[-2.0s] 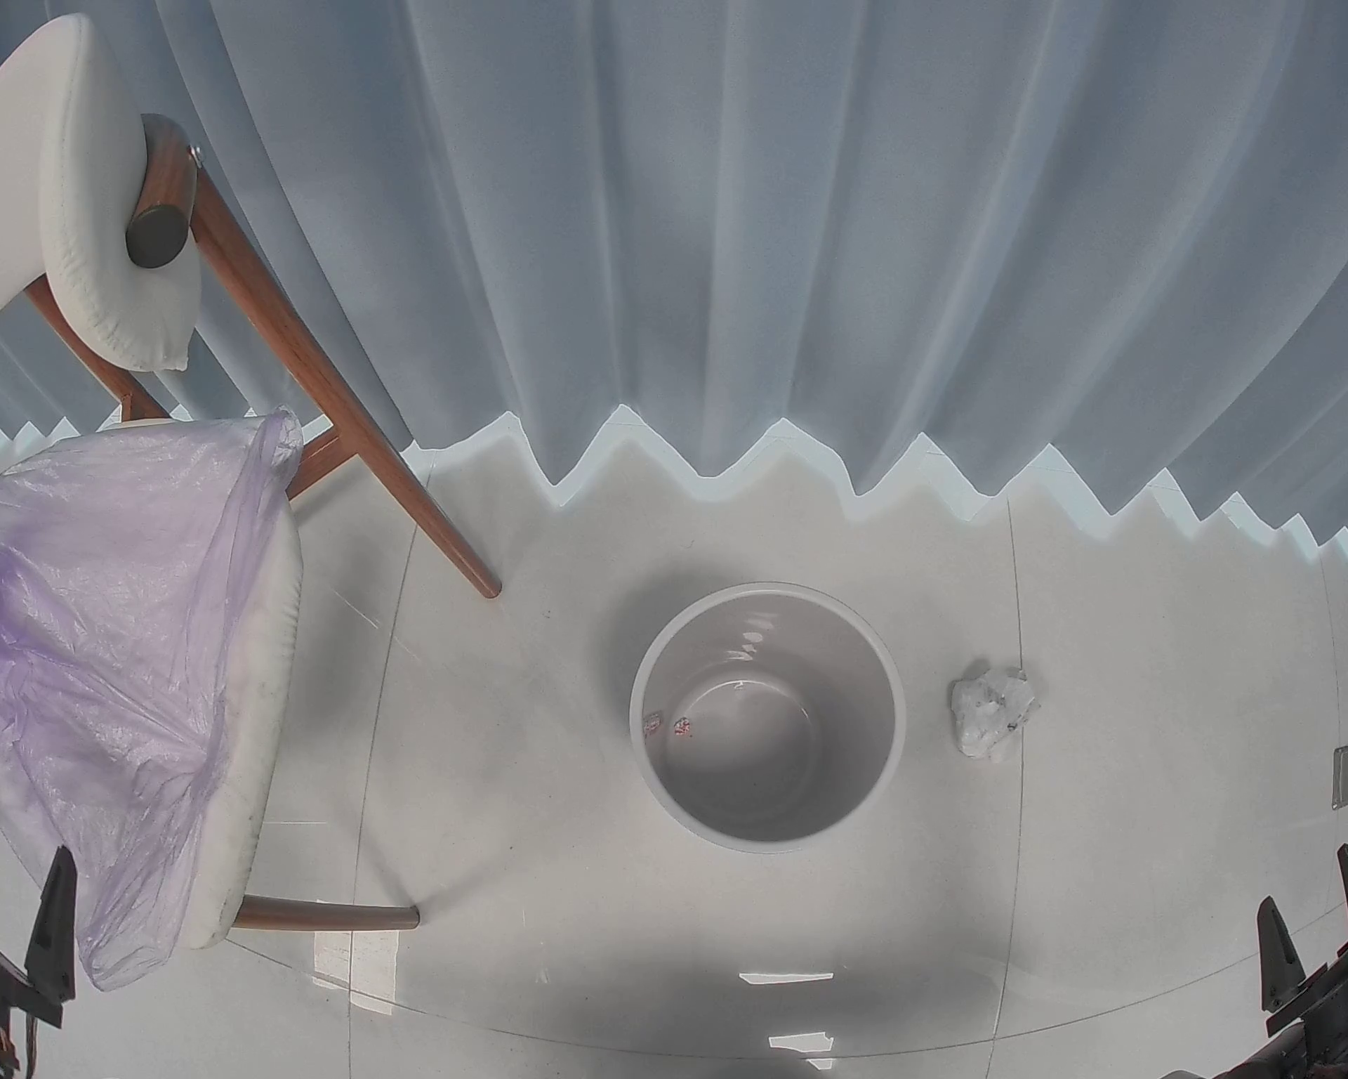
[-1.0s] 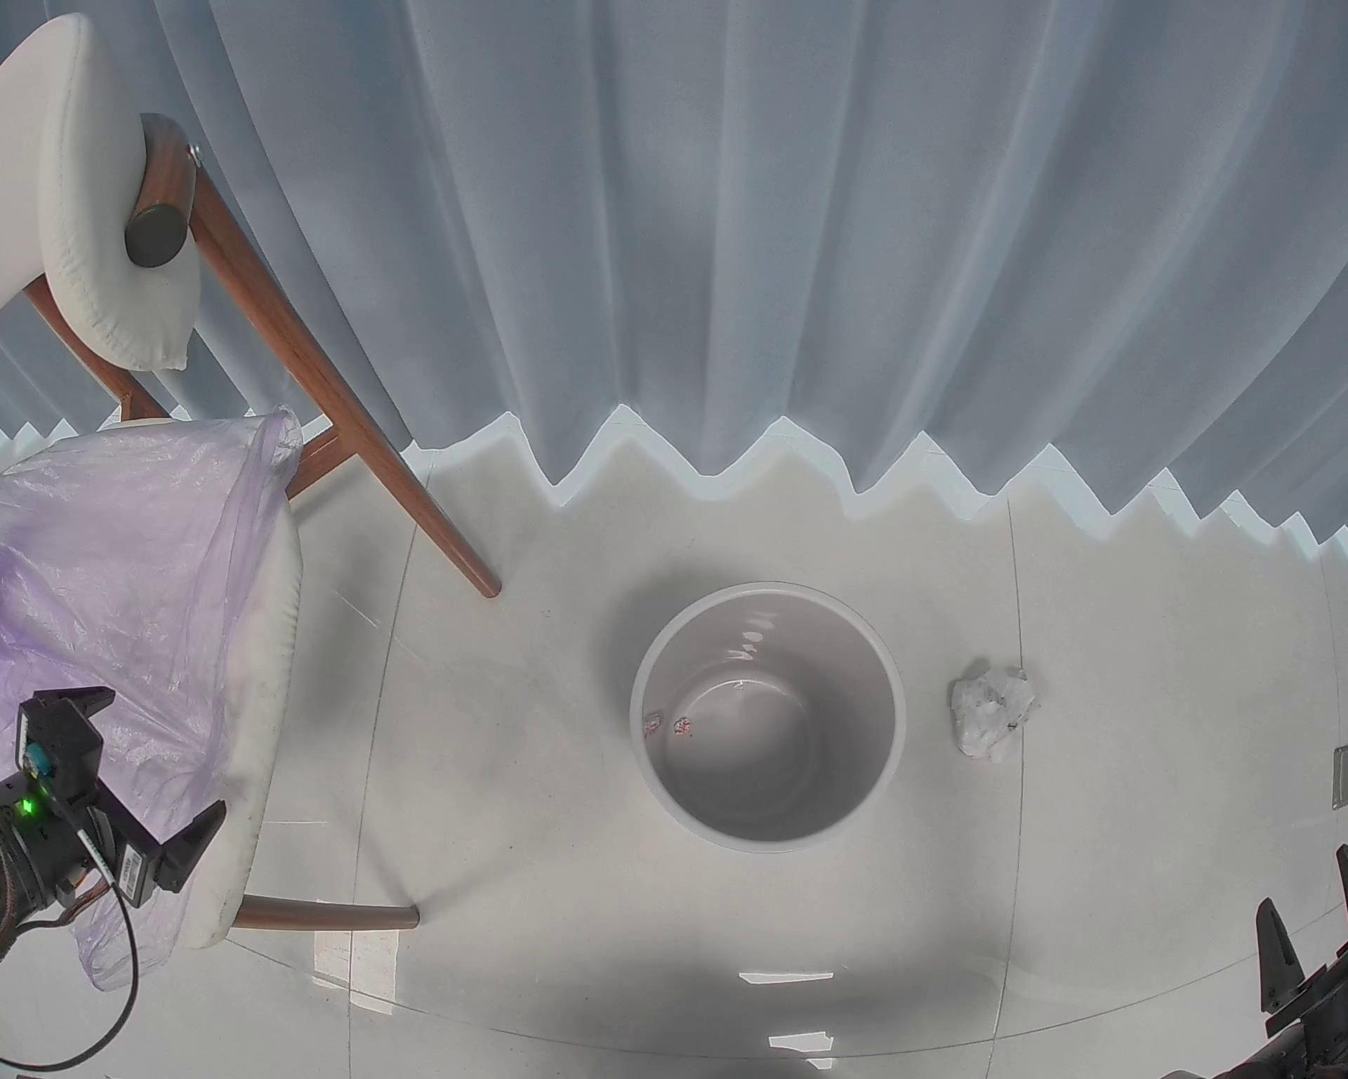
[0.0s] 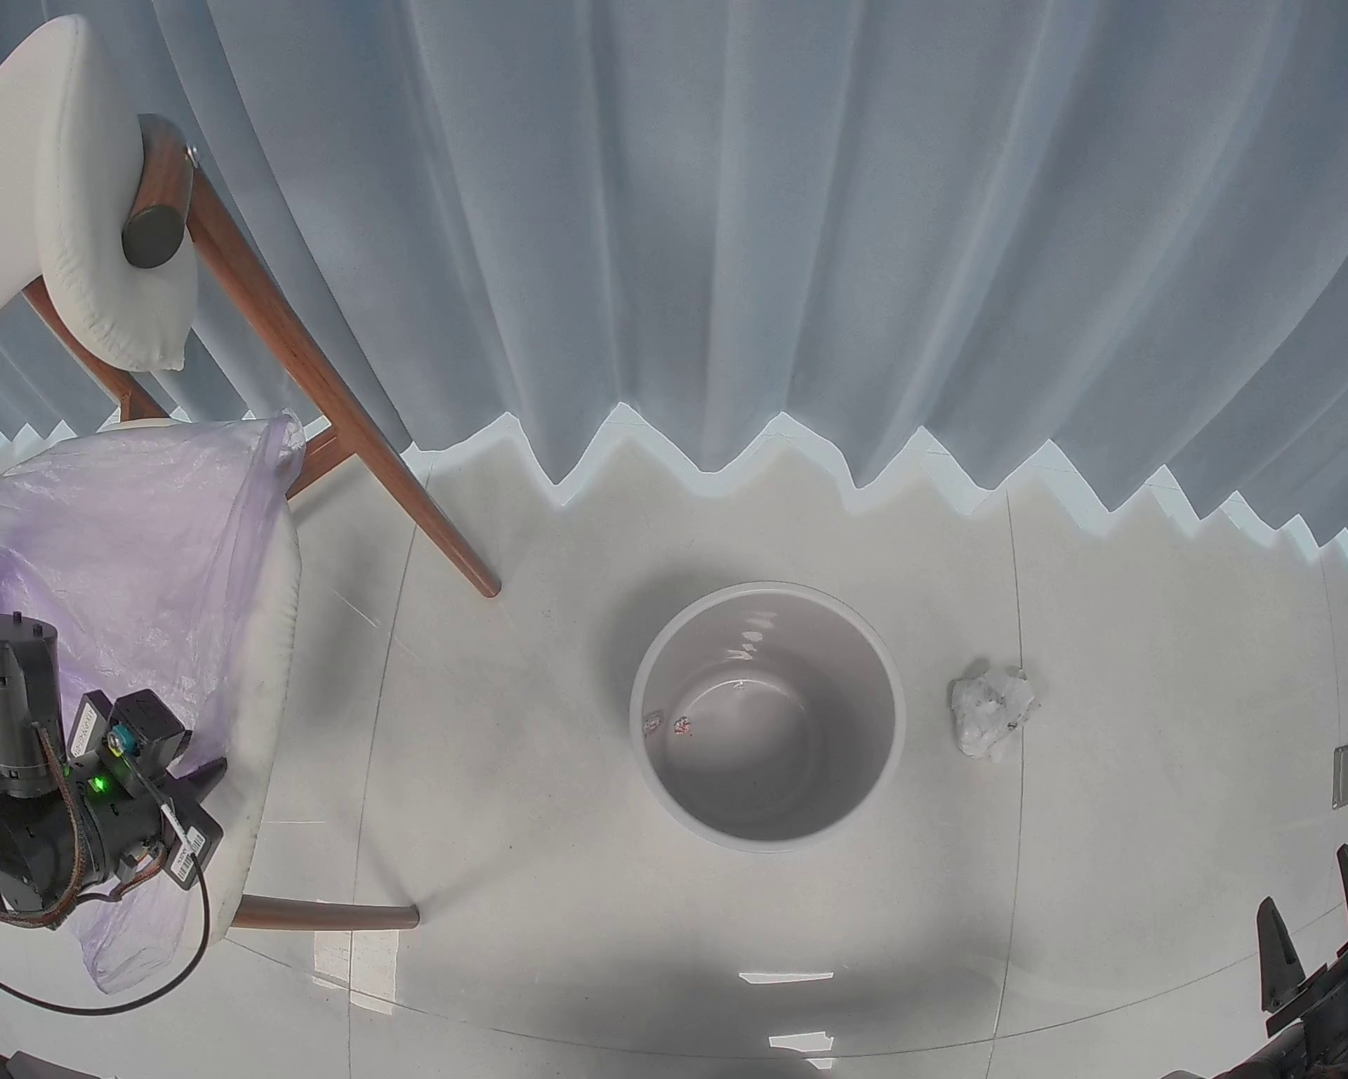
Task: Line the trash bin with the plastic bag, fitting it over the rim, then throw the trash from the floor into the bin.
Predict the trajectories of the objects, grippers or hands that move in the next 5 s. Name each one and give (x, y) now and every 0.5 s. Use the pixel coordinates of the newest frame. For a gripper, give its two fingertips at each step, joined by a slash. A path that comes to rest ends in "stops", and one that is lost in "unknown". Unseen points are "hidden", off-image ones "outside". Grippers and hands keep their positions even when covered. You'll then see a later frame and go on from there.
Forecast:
purple plastic bag: (126, 658) (159, 658) (208, 660) (397, 659) (638, 651) (800, 668) (809, 692) (828, 693) (927, 742) (961, 761) (909, 762)
robot's left gripper: (193, 739)/(215, 761) (201, 728)/(208, 733) (274, 724)/(280, 731) (444, 681)/(450, 692) (933, 712)/(945, 723) (997, 715)/(1007, 724) (763, 594)/(770, 601) (861, 583)/(871, 589) (1093, 677)/(1102, 684) (1133, 690)/(1142, 697) (889, 649)/(897, 654)

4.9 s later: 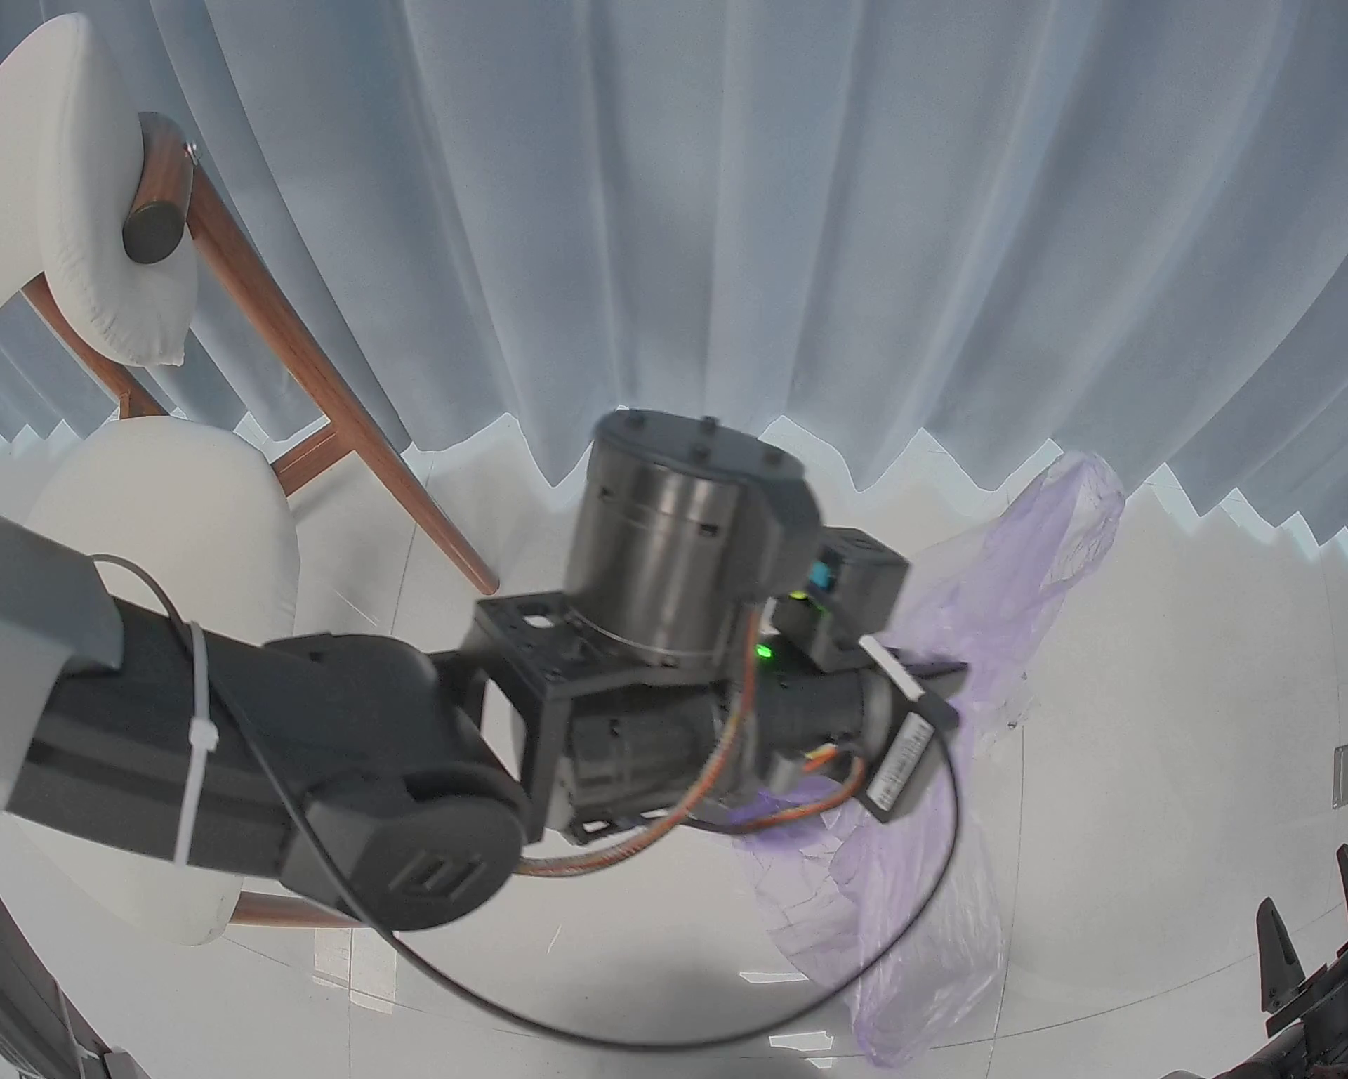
purple plastic bag: (927, 769) (836, 731) (745, 693) (699, 684) (718, 718) (738, 752) (724, 781) (717, 776) (729, 777) (738, 780) (741, 780)
robot's left gripper: (955, 666)/(963, 672) (734, 624)/(741, 631) (631, 620)/(638, 626) (634, 611)/(639, 620) (701, 764)/(702, 775) (760, 774)/(763, 783) (659, 868)/(662, 877) (700, 842)/(703, 851) (709, 840)/(712, 849) (727, 845)/(730, 854) (742, 869)/(745, 878)
robot's right gripper: (1267, 904)/(1340, 856) (1266, 906)/(1339, 856) (1266, 906)/(1339, 856) (1266, 906)/(1339, 856) (1266, 906)/(1339, 856) (1266, 906)/(1339, 856) (1266, 906)/(1339, 856) (1261, 911)/(1337, 855) (1329, 780)/outside (1123, 662)/(1170, 650) (845, 624)/(928, 614)

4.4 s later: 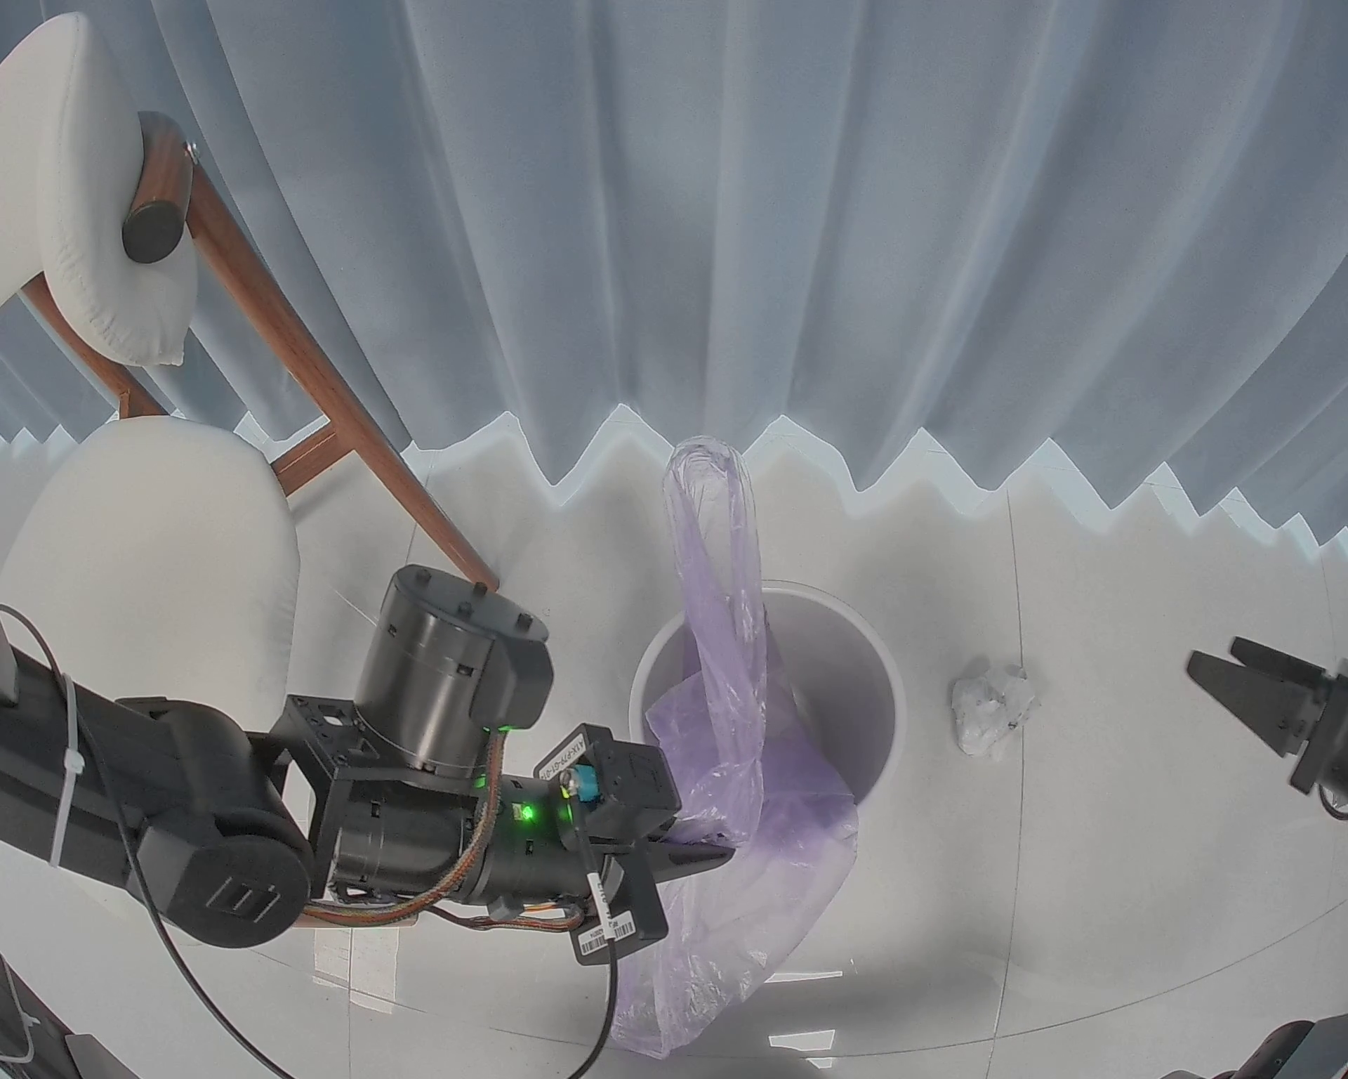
purple plastic bag: (737, 780) (740, 780) (744, 780) (749, 772) (757, 752) (763, 744) (770, 739) (763, 721) (753, 703) stops
robot's left gripper: (722, 842)/(725, 851) (739, 865)/(742, 874) (745, 877)/(748, 886) (742, 879)/(745, 888) (734, 849)/(738, 857) (734, 734)/(817, 826) (650, 700)/(757, 797) (588, 658)/(695, 740) (551, 622)/(659, 692) (534, 591)/(643, 650) (556, 611)/(660, 668)
robot's right gripper: (1193, 666)/(1233, 654) (876, 641)/(955, 628) (769, 585)/(862, 581) (749, 582)/(821, 579) (825, 562)/(830, 562) (965, 570)/(969, 570) (981, 593)/(985, 593) (984, 609)/(988, 608) stops

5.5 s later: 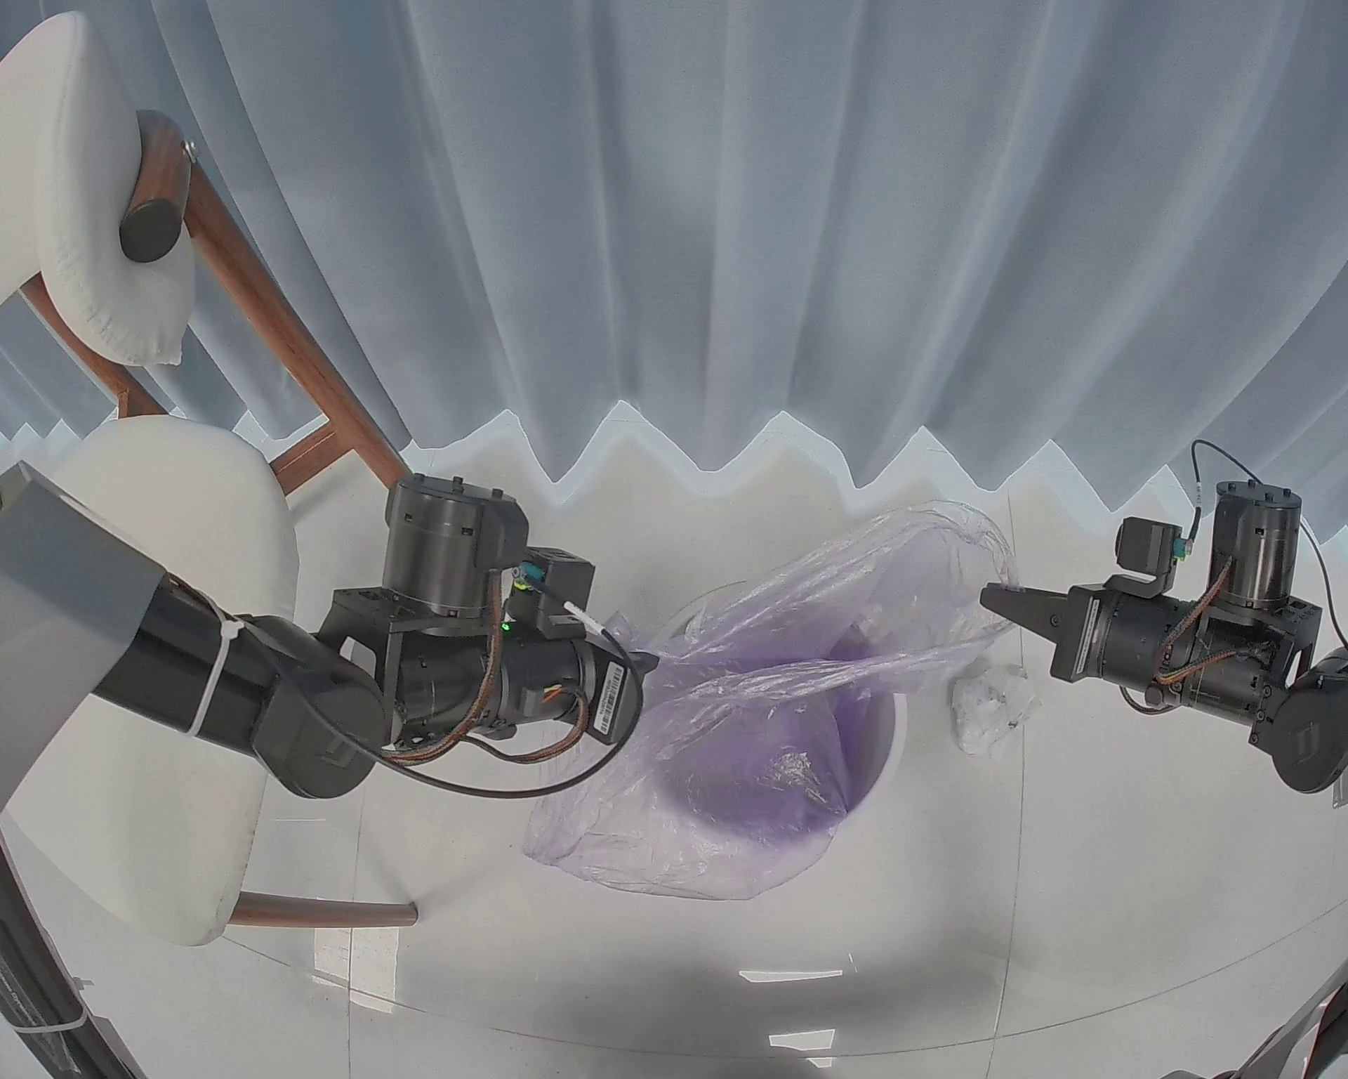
purple plastic bag: (750, 704) (765, 681) (778, 658) (786, 651) (789, 653) (790, 656) (786, 668) (794, 659) (788, 631) (778, 639) (775, 670)
robot's left gripper: (648, 652)/(655, 656) (728, 591)/(735, 593) (762, 547)/(769, 548) (787, 556)/(795, 557) (794, 557)/(801, 557) (795, 558)/(802, 559) (725, 566)/(732, 566) (601, 617)/(607, 617) (604, 557)/(610, 556) (576, 638)/(581, 637) (573, 699)/(578, 699)
robot's right gripper: (988, 602)/(992, 601) (965, 524)/(1003, 527) (979, 618)/(1047, 658) (1005, 624)/(1075, 720) (918, 599)/(995, 692) (843, 621)/(871, 649) (900, 765)/(906, 767) (1017, 661)/(1021, 662) (980, 561)/(984, 562) (949, 612)/(953, 613) (956, 670)/(960, 671)

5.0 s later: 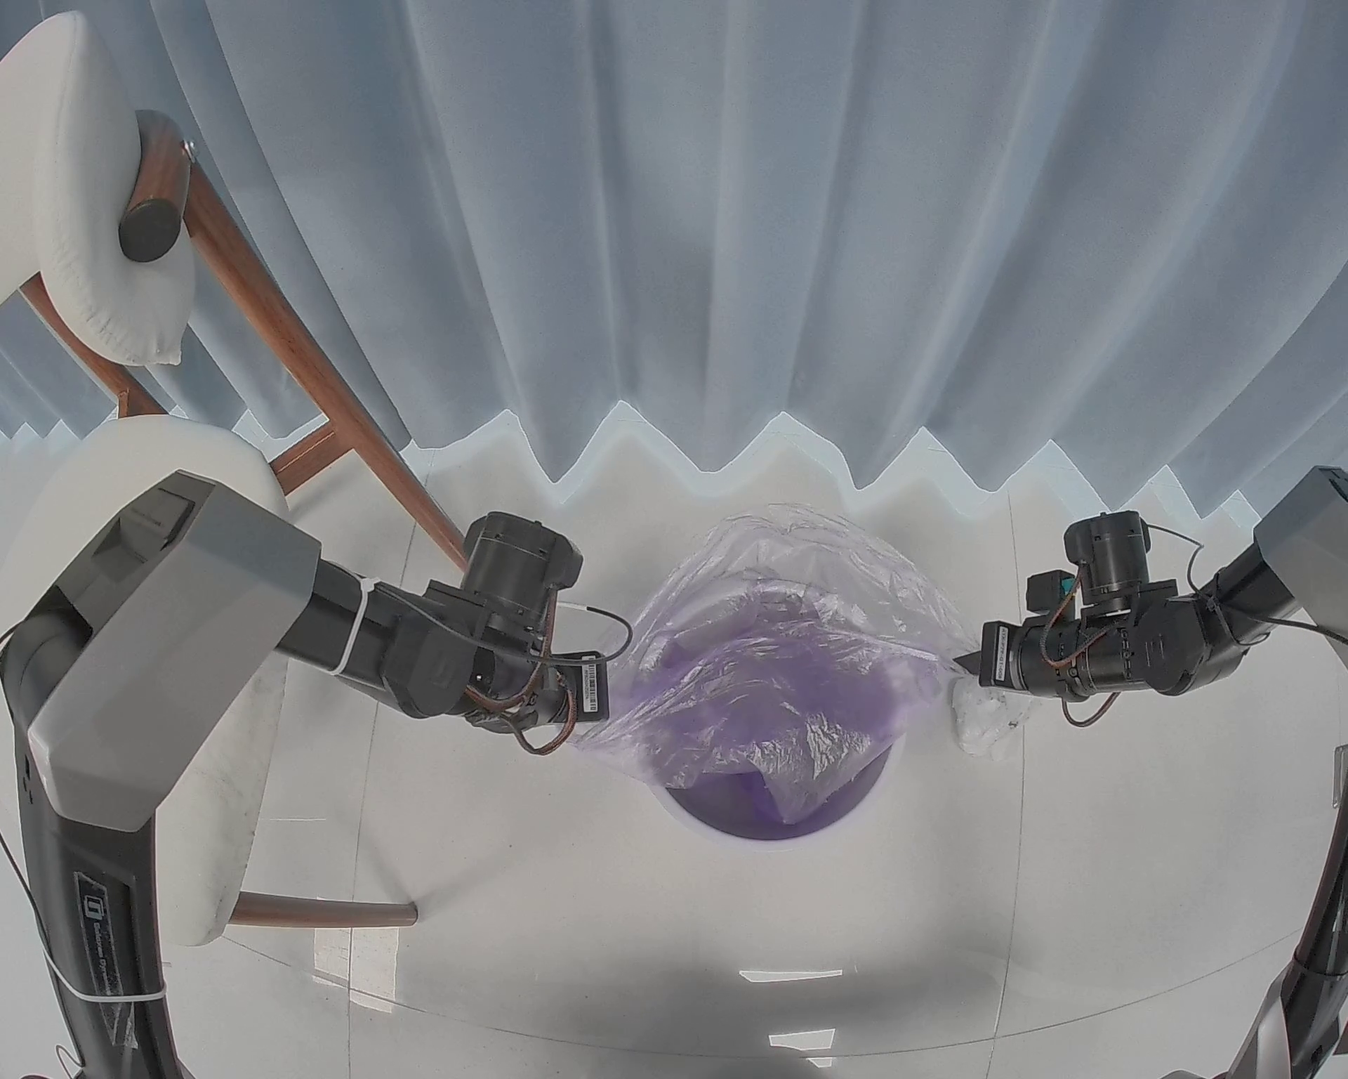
purple plastic bag: (775, 670) (771, 706) (767, 710) (765, 707) (765, 706) (762, 706) (758, 707) (755, 717) (754, 731) (752, 746) (756, 748)
robot's left gripper: (573, 699)/(578, 699) (575, 753)/(580, 753) (584, 748)/(589, 748) (487, 654)/(591, 645) (438, 672)/(542, 659) (369, 722)/(450, 734) (346, 704)/(424, 710) (346, 703)/(424, 709) (346, 701)/(424, 705) (344, 700)/(430, 716) (371, 715)/(462, 747)
robot's right gripper: (956, 670)/(960, 671) (966, 736)/(970, 736) (961, 749)/(967, 749) (979, 656)/(1034, 676) (922, 591)/(981, 578) (770, 680)/(825, 613) (739, 742)/(790, 674) (764, 782)/(767, 778) (763, 913)/(766, 907) (776, 943)/(781, 937) (739, 944)/(822, 874)

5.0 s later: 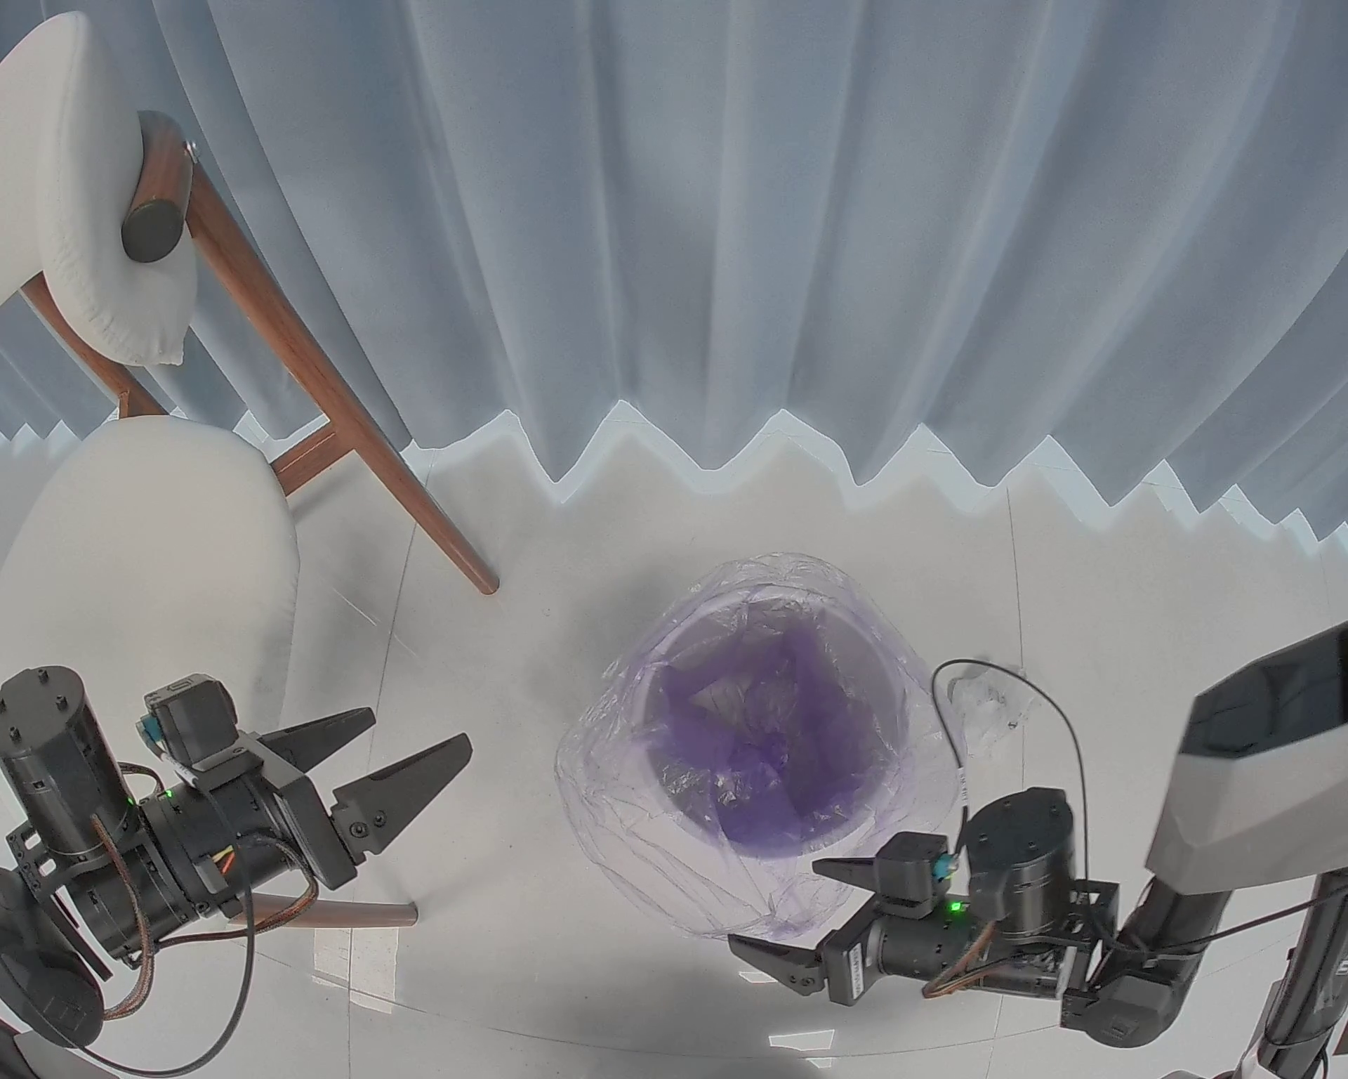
purple plastic bag: (756, 748) (756, 748) (756, 748) (765, 750) (773, 738) (767, 712) (770, 694) (779, 685) (773, 710) (769, 724) (769, 727)
robot's left gripper: (371, 715)/(462, 747) (436, 755)/(532, 778) (519, 727)/(614, 712) (570, 728)/(589, 724) (565, 730)/(569, 728) (562, 693)/(566, 692) (578, 651)/(582, 650) (577, 693)/(581, 692) (572, 716)/(576, 715) (571, 727)/(576, 727) (528, 739)/(615, 753)
robot's right gripper: (739, 944)/(822, 874) (916, 829)/(993, 814) (945, 765)/(1022, 777) (955, 760)/(963, 762) (985, 759)/(989, 760) (960, 744)/(964, 745) (961, 657)/(965, 658) (981, 693)/(985, 695) (965, 736)/(969, 737) (958, 789)/(962, 789) (933, 779)/(996, 776)

